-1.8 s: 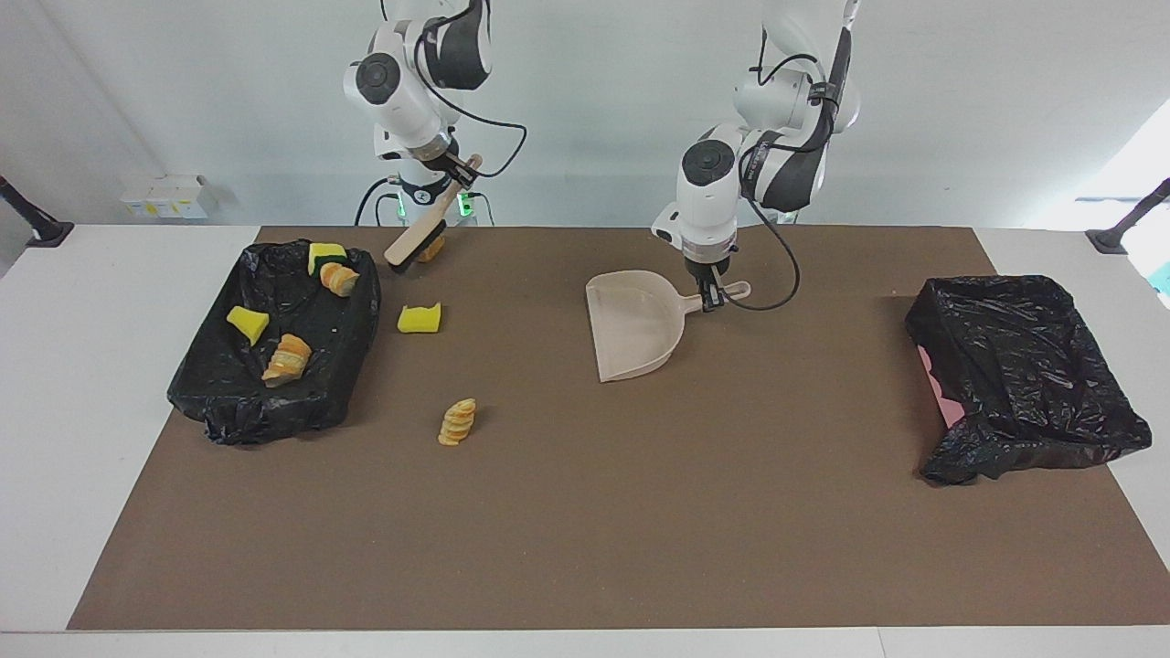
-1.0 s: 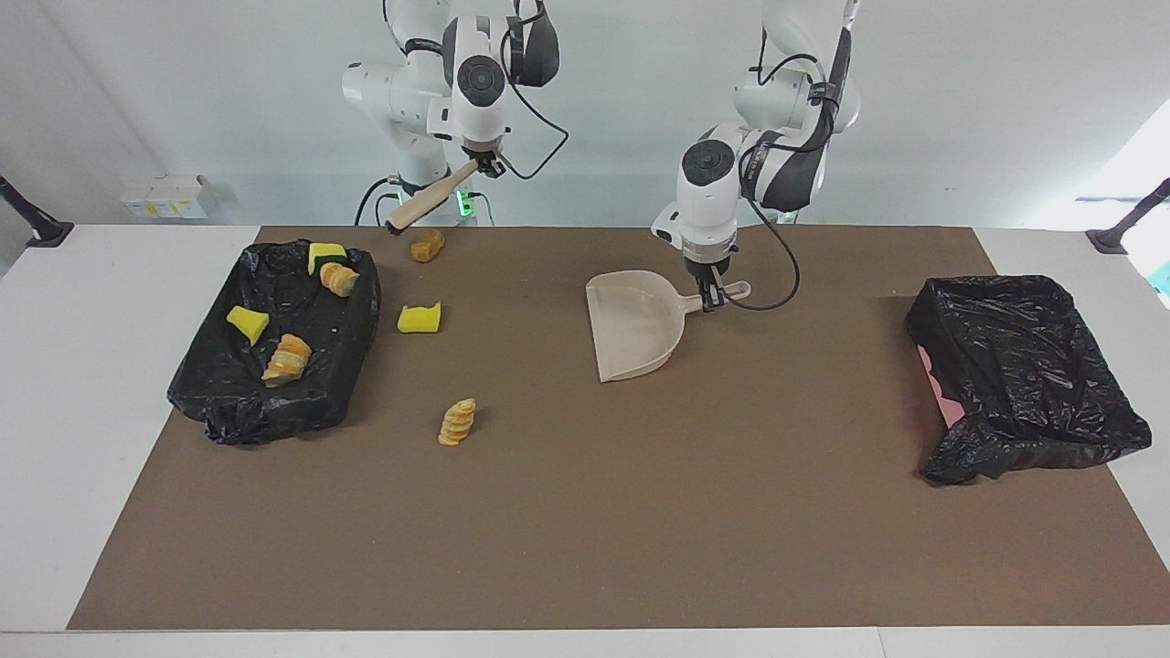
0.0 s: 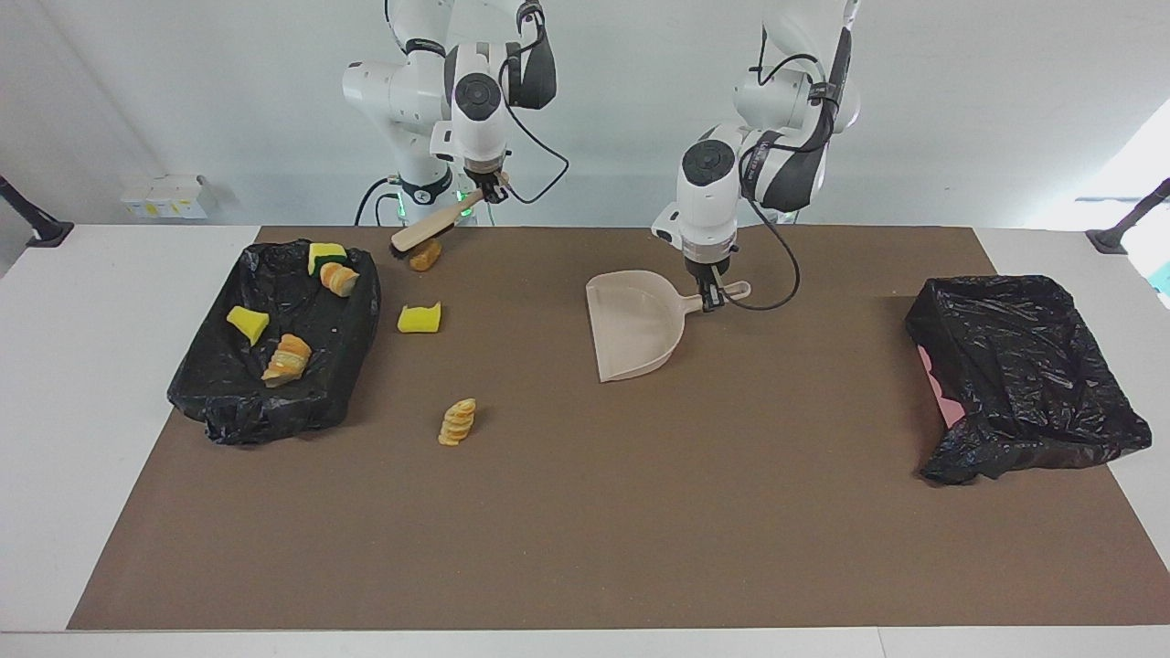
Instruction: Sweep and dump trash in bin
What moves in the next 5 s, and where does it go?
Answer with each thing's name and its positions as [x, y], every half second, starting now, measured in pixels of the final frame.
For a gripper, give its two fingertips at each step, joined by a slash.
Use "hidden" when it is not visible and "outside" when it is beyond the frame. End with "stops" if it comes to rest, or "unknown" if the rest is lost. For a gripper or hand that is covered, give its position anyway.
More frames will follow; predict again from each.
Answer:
beige hand brush: [437, 219] [431, 246] [441, 272] [477, 289] [517, 294] [553, 282] [508, 280] [515, 299] [565, 297] [510, 313] [428, 354]
brown bread roll: [424, 254] [416, 276] [431, 303] [476, 326] [506, 329] [543, 318] [553, 322] [557, 322] [605, 308] [616, 305] [616, 305]
yellow sponge piece: [420, 318] [420, 318] [434, 327] [487, 346] [538, 353] [580, 351] [579, 352] [573, 353] [616, 353] [625, 353] [625, 353]
robot's right gripper: [482, 189]/[489, 198] [471, 217]/[478, 225] [481, 235]/[490, 242] [497, 243]/[508, 247] [521, 244]/[533, 245] [554, 233]/[566, 233] [491, 225]/[505, 224] [494, 250]/[506, 247] [546, 253]/[557, 249] [497, 252]/[509, 250] [406, 298]/[420, 298]

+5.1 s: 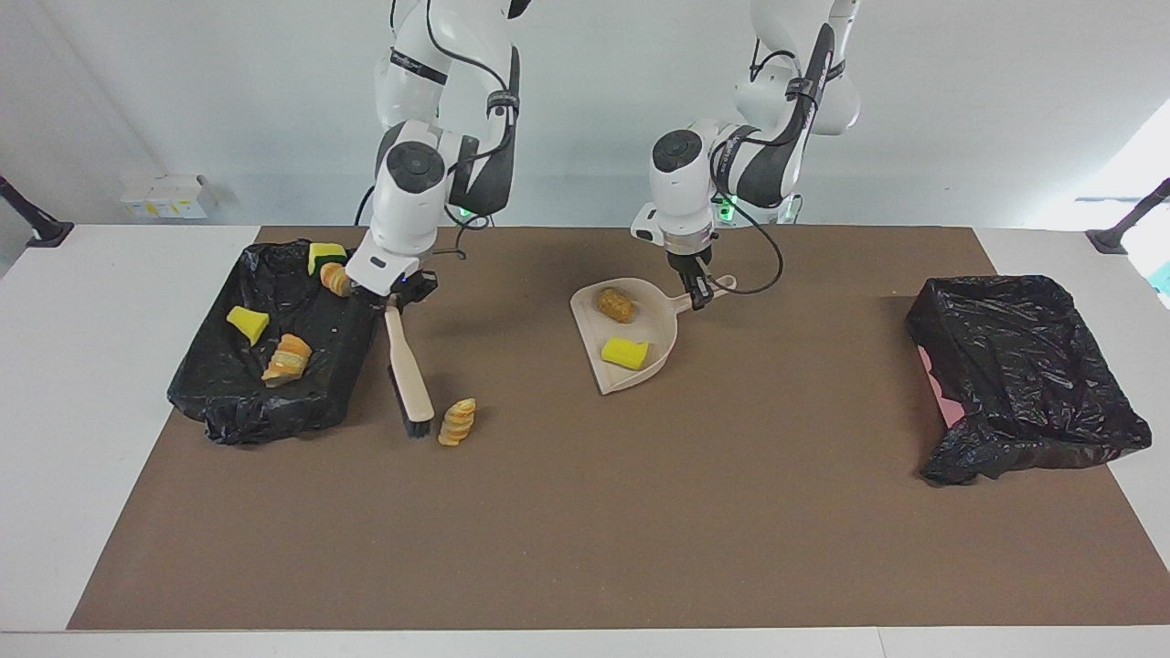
beige hand brush: [406, 367] [464, 378] [543, 344] [569, 301] [561, 276] [552, 269] [563, 258] [578, 260] [608, 261] [620, 265] [620, 267]
beige dustpan: [633, 329] [633, 329] [633, 329] [633, 331] [633, 334] [636, 341] [649, 355] [675, 367] [728, 361] [807, 343] [901, 328]
brown bread roll: [616, 305] [616, 305] [616, 305] [615, 306] [614, 309] [616, 315] [628, 326] [655, 336] [707, 327] [784, 308] [875, 294]
yellow sponge piece: [625, 353] [625, 353] [625, 353] [629, 358] [633, 365] [638, 371] [652, 385] [673, 402] [721, 399] [800, 383] [900, 367]
small striped croissant: [457, 422] [495, 404] [570, 360] [599, 342] [600, 345] [604, 352] [616, 365] [639, 374] [687, 366] [765, 349] [862, 334]
robot's left gripper: [692, 298]/[698, 309] [692, 298]/[698, 309] [692, 298]/[698, 309] [691, 299]/[698, 309] [692, 301]/[698, 312] [694, 307]/[701, 318] [709, 322]/[716, 333] [738, 345]/[744, 358] [805, 349]/[810, 364] [879, 337]/[885, 353] [981, 319]/[989, 335]
robot's right gripper: [386, 311]/[400, 310] [436, 338]/[449, 335] [515, 297]/[526, 292] [531, 249]/[543, 245] [547, 220]/[559, 218] [540, 218]/[553, 217] [554, 214]/[566, 214] [569, 215]/[582, 214] [593, 217]/[605, 216] [610, 227]/[622, 227] [599, 229]/[626, 229]

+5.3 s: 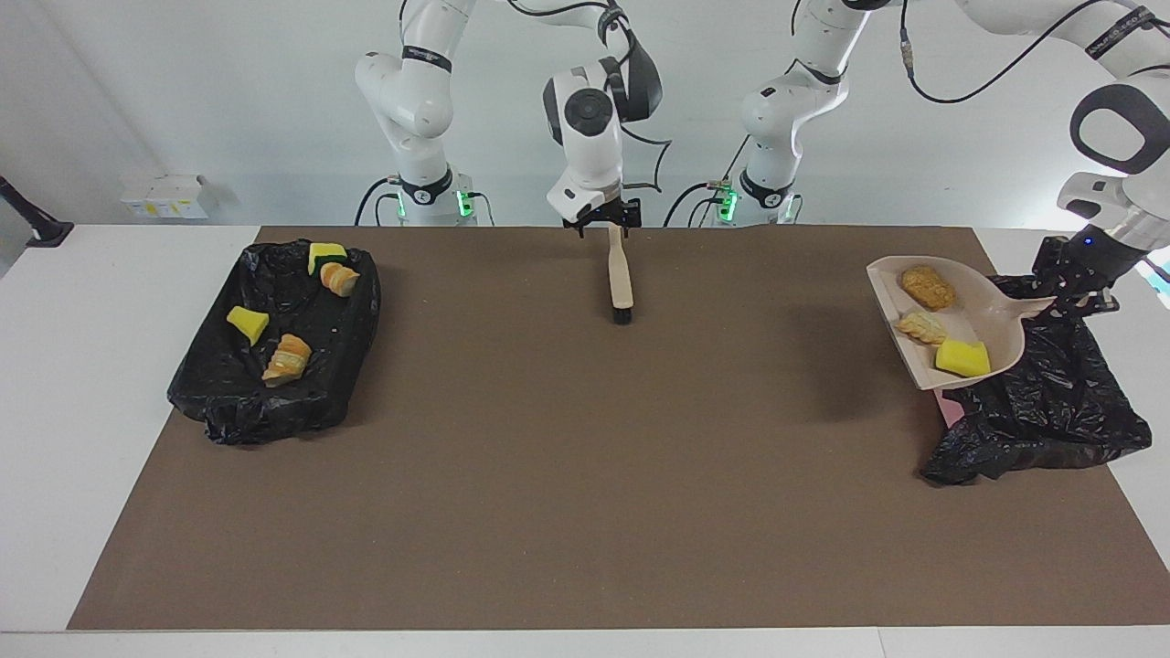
beige dustpan: [956, 320] [1029, 313] [1077, 322] [1114, 333] [1118, 347] [1132, 336] [1146, 297] [1141, 271] [1111, 278] [1079, 285] [1020, 290]
brown bread roll: [927, 287] [995, 282] [1046, 291] [1081, 301] [1051, 324] [993, 344] stops
yellow sponge piece: [962, 358] [1045, 346] [1100, 355] [1141, 366] [1130, 387] [1137, 380] [1144, 344] [1099, 334] [1080, 346] [1062, 358] [1062, 358]
small striped croissant: [920, 327] [998, 322] [1046, 333] [1082, 346] [1057, 375] [1016, 378] stops
robot's left gripper: [1032, 304]/[1042, 319] [1109, 283]/[1123, 297] outside outside outside outside outside outside outside outside [1115, 225]/[1128, 241]
robot's right gripper: [586, 235]/[624, 235] [527, 220]/[572, 223] [452, 219]/[503, 218] [387, 212]/[443, 215] [367, 211]/[426, 215] [362, 218]/[422, 222] [358, 224]/[420, 227] [360, 223]/[422, 226] [366, 211]/[431, 215] [358, 204]/[424, 207] [351, 203]/[417, 205]

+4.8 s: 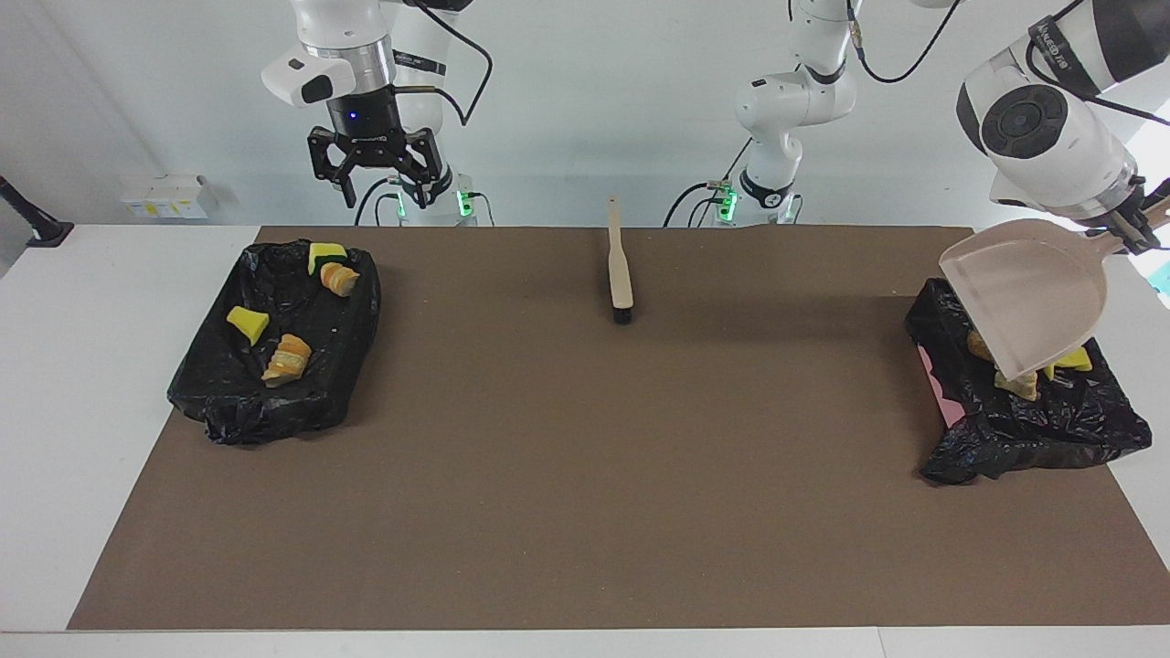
beige dustpan: [1037, 289] [983, 292] [942, 299] [881, 317] [816, 348] [747, 371] [703, 399] [668, 409] [649, 409] [634, 408] [634, 408]
robot's left gripper: [1134, 221]/[1148, 237] [1078, 232]/[1090, 248] [1032, 247]/[1042, 263] [960, 269]/[970, 284] [886, 299]/[897, 313] [810, 318]/[822, 330] [748, 335]/[763, 344] [685, 333]/[701, 338] [644, 338]/[660, 340] [624, 344]/[659, 346] [688, 367]/[738, 364]
robot's right gripper: [356, 204]/[421, 206] [341, 201]/[406, 201] [331, 202]/[396, 203] [337, 200]/[403, 200] [316, 202]/[379, 200] [284, 200]/[351, 200] [264, 185]/[332, 189] [257, 192]/[326, 197] [267, 192]/[336, 195] [250, 191]/[318, 195] [268, 180]/[334, 182]

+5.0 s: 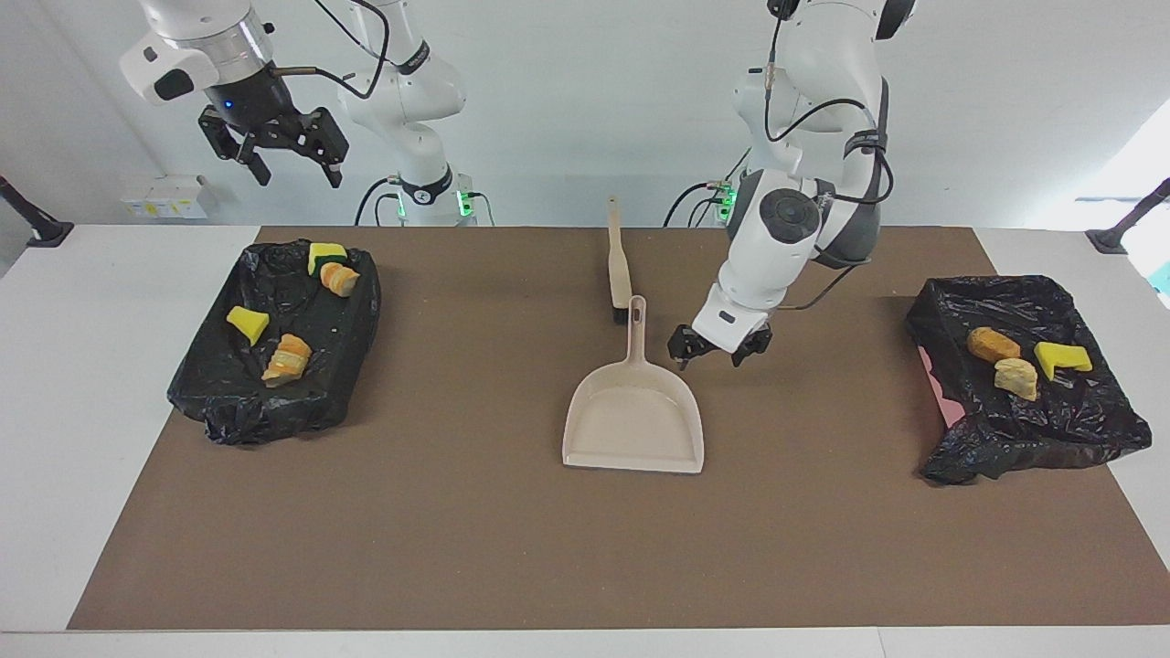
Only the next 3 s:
robot's left gripper: [686, 367]/[736, 364] [765, 375]/[819, 379] [852, 343]/[914, 346] [891, 289]/[953, 288] [892, 250]/[956, 250] [891, 232]/[955, 232] [892, 229]/[957, 229]

